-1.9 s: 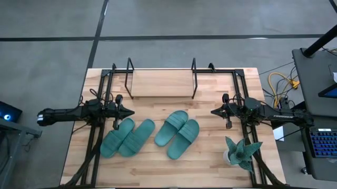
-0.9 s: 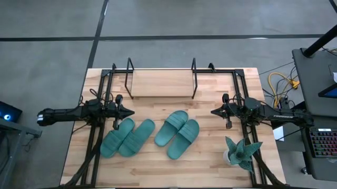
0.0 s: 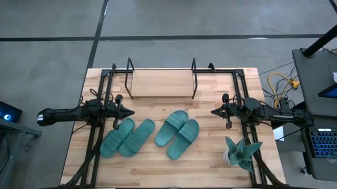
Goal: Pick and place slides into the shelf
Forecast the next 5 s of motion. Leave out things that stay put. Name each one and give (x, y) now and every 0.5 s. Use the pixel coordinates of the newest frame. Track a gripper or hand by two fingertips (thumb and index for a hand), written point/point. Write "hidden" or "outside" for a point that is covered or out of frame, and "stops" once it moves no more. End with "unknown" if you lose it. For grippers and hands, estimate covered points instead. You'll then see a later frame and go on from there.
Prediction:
robot's left gripper: (134, 113)/(134, 113) (134, 113)/(134, 113) (134, 113)/(134, 113) (133, 111)/(133, 111) (127, 99)/(127, 103) (130, 98)/(128, 108) (132, 103)/(130, 113) (130, 103)/(127, 113) (127, 102)/(125, 113) stops
robot's right gripper: (211, 112)/(211, 112) (211, 112)/(211, 112) (211, 112)/(211, 112) (212, 110)/(212, 110) (221, 107)/(221, 105) (208, 107)/(206, 101) (191, 109)/(191, 103) (186, 131)/(186, 125) (177, 144)/(178, 139) (180, 143)/(181, 140) (184, 146)/(185, 142)

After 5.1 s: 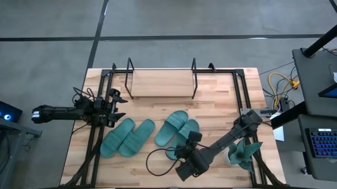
teal slide sandal: (183, 139) (183, 139) (183, 139) (183, 139) (183, 139) (184, 138) (184, 138) (182, 135) (178, 125) (179, 108) (175, 105)
robot's right gripper: (184, 146)/(186, 142) (186, 144)/(188, 138) (188, 140)/(190, 134) (188, 137)/(191, 131) (189, 135)/(190, 133) (190, 133)/(190, 133) (190, 131)/(191, 131) (186, 129)/(186, 129) (180, 119)/(180, 119) (184, 101)/(184, 101) (181, 93)/(181, 93)

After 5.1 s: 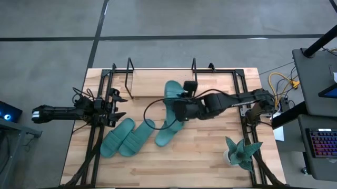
teal slide sandal: (174, 104) (175, 90) (176, 83) (177, 76) (179, 72) (179, 72) (180, 72) (180, 75) (181, 76) stops
robot's right gripper: (177, 95)/(177, 95) (177, 81)/(177, 80) (177, 73)/(177, 73) (180, 67)/(180, 67) (181, 63)/(181, 63) (179, 64)/(179, 64) (181, 65)/(181, 65) (181, 67)/(181, 67) (182, 70)/(182, 67) (182, 71)/(183, 67) (179, 76)/(179, 72)

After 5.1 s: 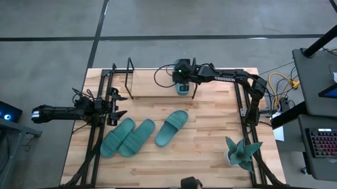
human hand: (196, 188)/(199, 185) outside outside (184, 188)/(188, 185) (186, 188)/(189, 183) (187, 188)/(191, 180) (189, 187)/(193, 178) (190, 187)/(194, 179) (192, 188)/(197, 179) stops
robot's right gripper: (178, 76)/(178, 72) (176, 77)/(176, 72) (174, 72)/(174, 67) (171, 70)/(171, 65) (175, 76)/(175, 72) (176, 76)/(176, 72) (179, 73)/(178, 69) (179, 71)/(179, 71) (181, 70)/(181, 69) (182, 70)/(182, 70) (183, 72)/(183, 70)

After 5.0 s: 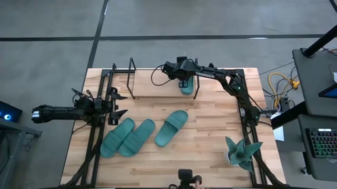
robot's right gripper: (183, 72)/(183, 70) (184, 76)/(184, 71) (178, 81)/(179, 75) (173, 98)/(174, 92) (172, 113)/(174, 107) (174, 123)/(176, 118) (175, 131)/(177, 125) (172, 131)/(175, 125) (170, 130)/(172, 124) (172, 130)/(173, 124) (172, 126)/(174, 120)

